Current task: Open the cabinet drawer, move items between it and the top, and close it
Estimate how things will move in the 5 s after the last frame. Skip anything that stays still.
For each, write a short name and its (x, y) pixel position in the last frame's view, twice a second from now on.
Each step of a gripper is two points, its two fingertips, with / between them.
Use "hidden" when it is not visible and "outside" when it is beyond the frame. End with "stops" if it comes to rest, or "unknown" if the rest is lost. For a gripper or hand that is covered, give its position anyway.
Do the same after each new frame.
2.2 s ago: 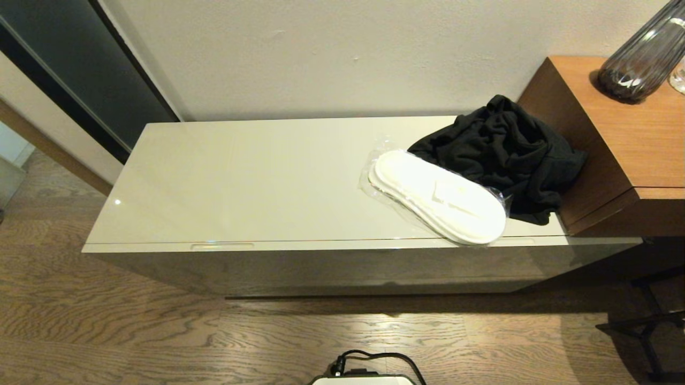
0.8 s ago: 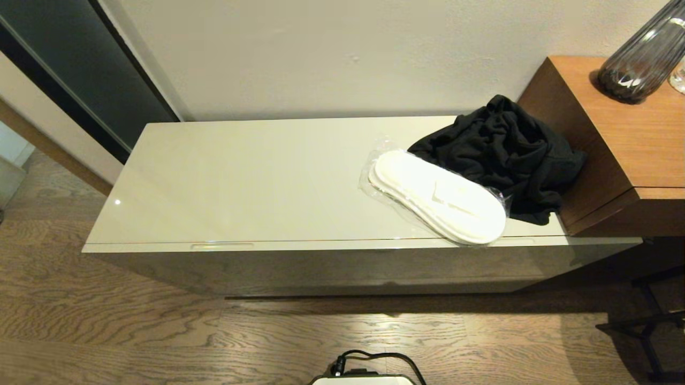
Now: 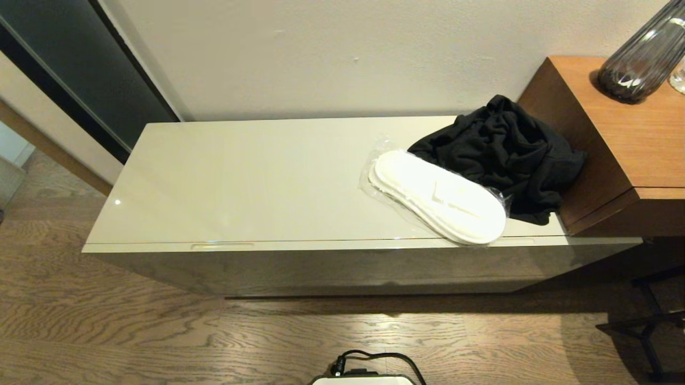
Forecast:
robot's left gripper: outside outside outside (40, 284)/(43, 283) (148, 241)/(150, 240) (199, 240)/(201, 239) (204, 238)/(205, 237) (207, 237)/(209, 236) (212, 237)/(213, 236) (213, 240)/(215, 240) (215, 251)/(217, 250)
robot's right gripper: outside outside outside outside (600, 270)/(602, 271) (555, 259)/(557, 260) (531, 246)/(532, 247) (520, 240)/(521, 241) (518, 235)/(519, 235) (516, 233)/(517, 234) (514, 241)/(516, 242)

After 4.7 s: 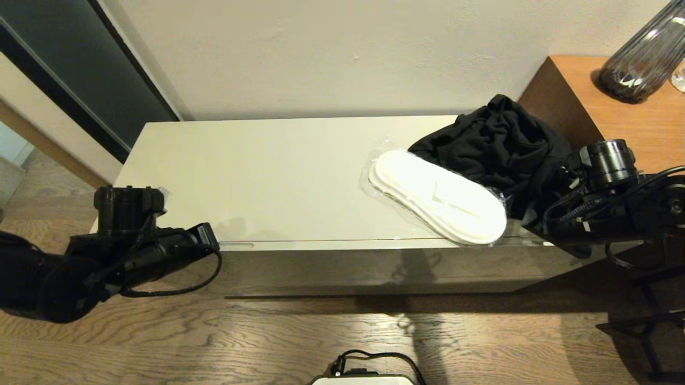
glossy beige drawer: (359, 260) (359, 260) (359, 261) (359, 262) (359, 263) (359, 264) (359, 266) (359, 270) (359, 276) (359, 283) (360, 289)
wrapped white slippers: hidden hidden hidden hidden hidden hidden hidden hidden (346, 254) (346, 269) (347, 284)
robot's left gripper: (213, 243)/(215, 242) (216, 253)/(218, 252) (217, 264)/(219, 263) (216, 264)/(218, 264) (212, 249)/(214, 248) (222, 245)/(224, 244) (220, 264)/(222, 263) (218, 275)/(220, 274) (214, 292)/(216, 291) (203, 317)/(205, 316) (195, 343)/(197, 343)
robot's right gripper: (515, 235)/(517, 235) (514, 245)/(515, 245) (514, 249)/(515, 250) (515, 255)/(517, 256) (515, 256)/(516, 257) (514, 257)/(516, 257) (515, 259)/(516, 260) (515, 266)/(517, 267) (522, 281)/(524, 281) (530, 294)/(531, 295) (537, 307)/(539, 307)

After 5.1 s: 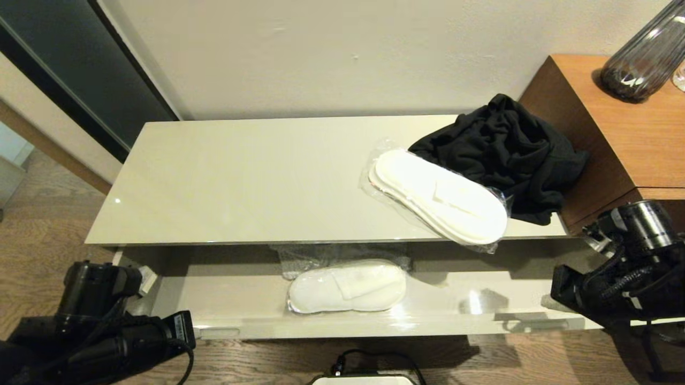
glossy beige drawer: (360, 292) (361, 311) stops
wrapped white slippers: (348, 288) (349, 324) stops
light grey garment: (339, 250) (340, 277) stops
robot's left gripper: (193, 348)/(195, 347) (171, 384)/(173, 383) (132, 337)/(134, 335) outside outside outside outside outside outside outside outside
robot's right gripper: (539, 307)/(540, 308) (573, 345)/(575, 346) (622, 338)/(624, 339) outside outside outside outside outside outside outside outside

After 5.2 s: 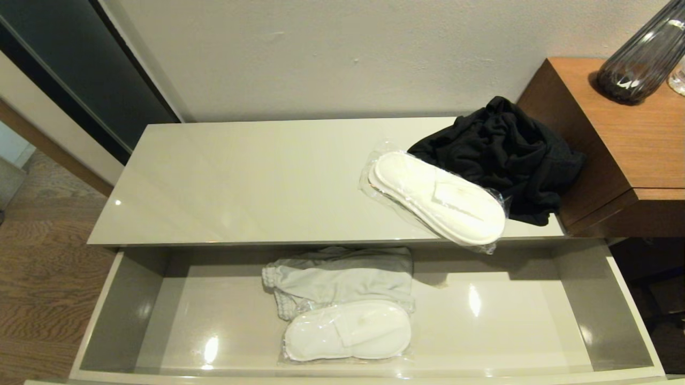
wrapped white slippers: (439, 197) (439, 197) (439, 197) (439, 197) (439, 197) (439, 197) (435, 193) (433, 188) (452, 186) (487, 194) (521, 229)
robot's right gripper: outside outside (609, 312)/(645, 316) (510, 249)/(553, 262) (464, 197)/(506, 210) (451, 207)/(493, 220) (456, 212)/(478, 218) (469, 204)/(477, 206) (493, 197)/(497, 199) (535, 196)/(540, 198) (588, 231)/(593, 233)

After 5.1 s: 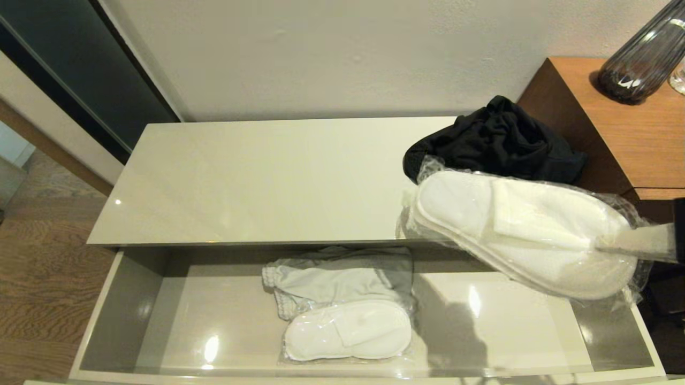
wrapped white slippers: (526, 233) (503, 303) (480, 330) (452, 296) (434, 295) (425, 300) stops
robot's right gripper: (589, 241)/(594, 242) (570, 335)/(574, 335) (532, 342)/(536, 342) (493, 302)/(497, 302) (469, 300)/(472, 299) (465, 310)/(469, 310) (461, 311)/(473, 310) (454, 310)/(483, 308) (456, 307)/(492, 305) (455, 303)/(495, 301) (478, 272)/(511, 273)

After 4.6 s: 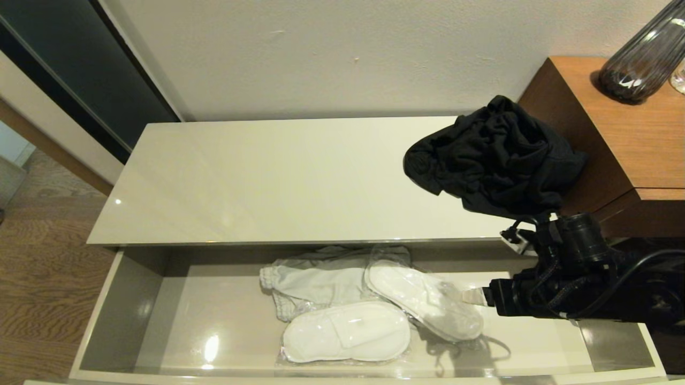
black garment: (501, 160) (501, 160) (501, 160) (501, 160) (501, 160) (500, 160) (500, 159) (501, 158) (515, 161) (552, 178) (586, 197)
robot's right gripper: (456, 299)/(496, 297) (487, 256)/(516, 258) (524, 190)/(525, 190) (508, 162)/(537, 166) (490, 161)/(536, 167) (473, 173)/(520, 179) (487, 174)/(517, 178) (510, 168)/(514, 169) (543, 150)/(547, 151) (585, 146)/(591, 147) (626, 169)/(632, 171)

